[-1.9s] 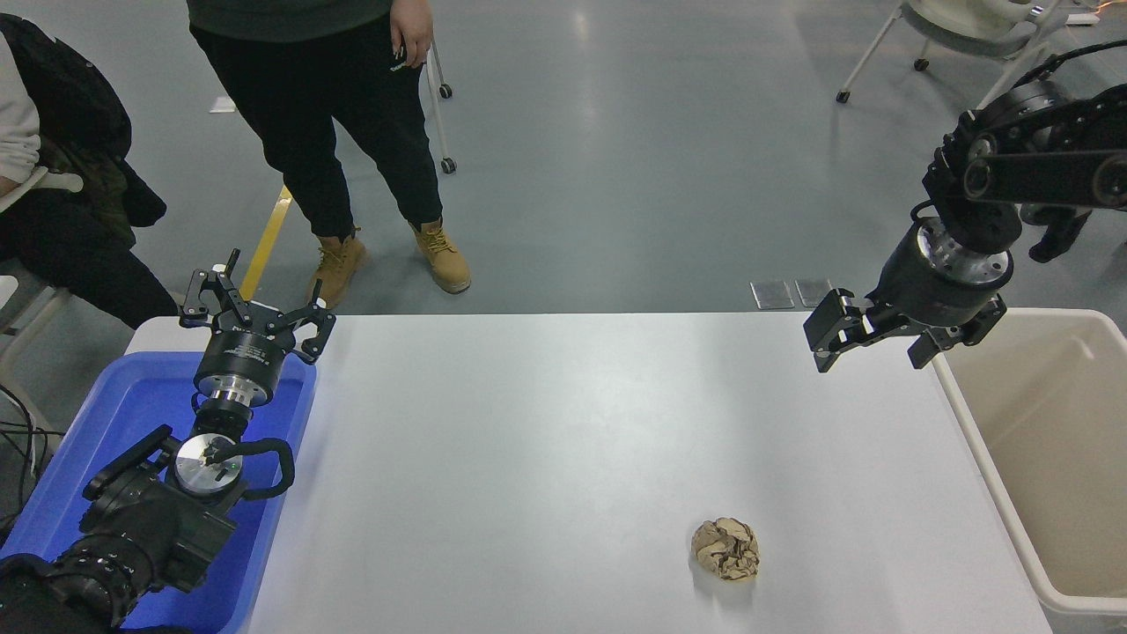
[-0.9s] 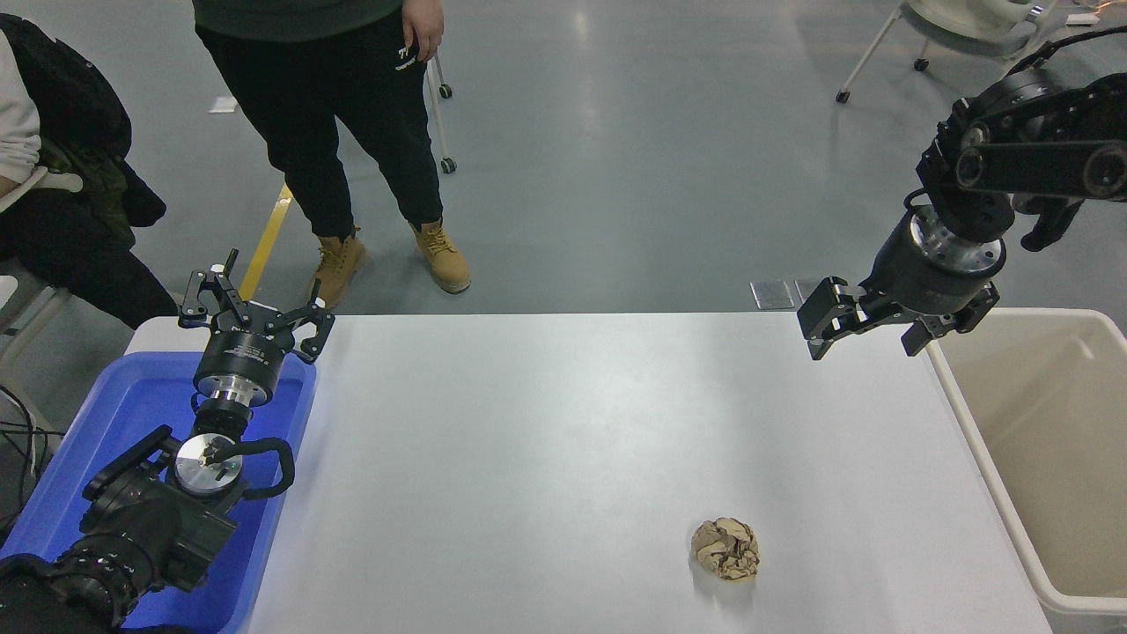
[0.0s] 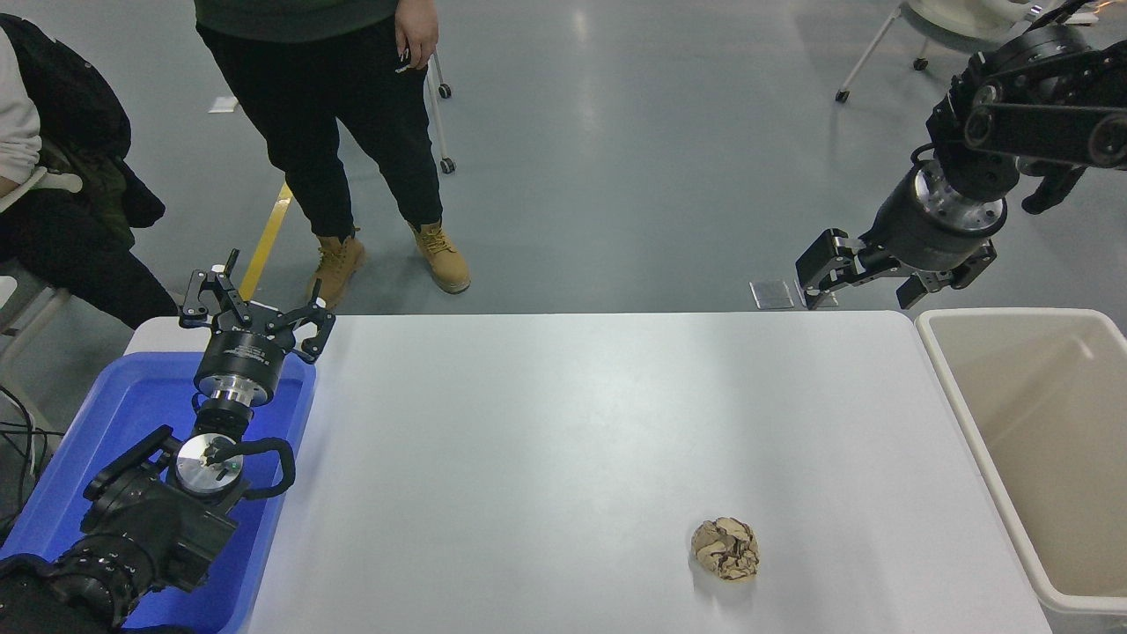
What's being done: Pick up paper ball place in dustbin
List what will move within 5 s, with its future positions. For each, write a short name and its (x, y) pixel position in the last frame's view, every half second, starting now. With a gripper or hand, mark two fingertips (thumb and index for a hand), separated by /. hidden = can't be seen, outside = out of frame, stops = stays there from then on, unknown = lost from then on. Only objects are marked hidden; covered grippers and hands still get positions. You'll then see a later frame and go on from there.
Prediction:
crumpled brown paper ball: (726, 548) (726, 548) (726, 548) (726, 548) (726, 548) (726, 548) (727, 549) (727, 551) (746, 517) (802, 413) (885, 285)
robot's right gripper: (815, 300)/(901, 301) (803, 291)/(889, 293) (791, 376)/(872, 379) (716, 459)/(790, 456) (686, 503)/(756, 499) (686, 524)/(755, 523) (692, 539)/(759, 540) (727, 551)/(727, 551) (736, 530)/(736, 530) (809, 408)/(809, 408) (897, 270)/(897, 270)

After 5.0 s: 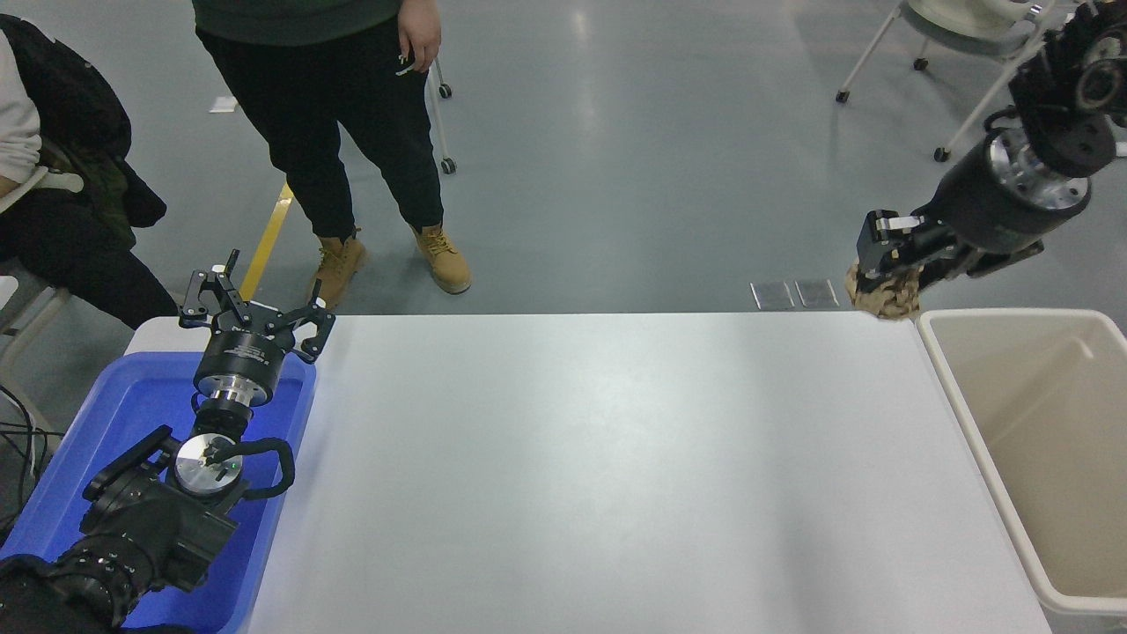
crumpled brown paper ball: (884, 287) (943, 186) (984, 185) (1094, 194) hidden hidden (1116, 442) (1087, 465) hidden hidden hidden
person's hand: (403, 56)/(417, 70) (403, 51)/(419, 65) (403, 48)/(419, 62) (404, 44)/(418, 58) (406, 41)/(420, 55) (408, 42)/(422, 56) (409, 42)/(423, 56) (410, 42)/(424, 56) (411, 42)/(425, 56) (417, 39)/(431, 53) (434, 34)/(447, 48)
robot's right gripper: (895, 273)/(895, 273) (951, 179)/(951, 179) (994, 180)/(994, 180) outside outside outside outside (1101, 419)/outside (1089, 393)/outside (1074, 207)/(1106, 274) (1036, 97)/(1023, 176)

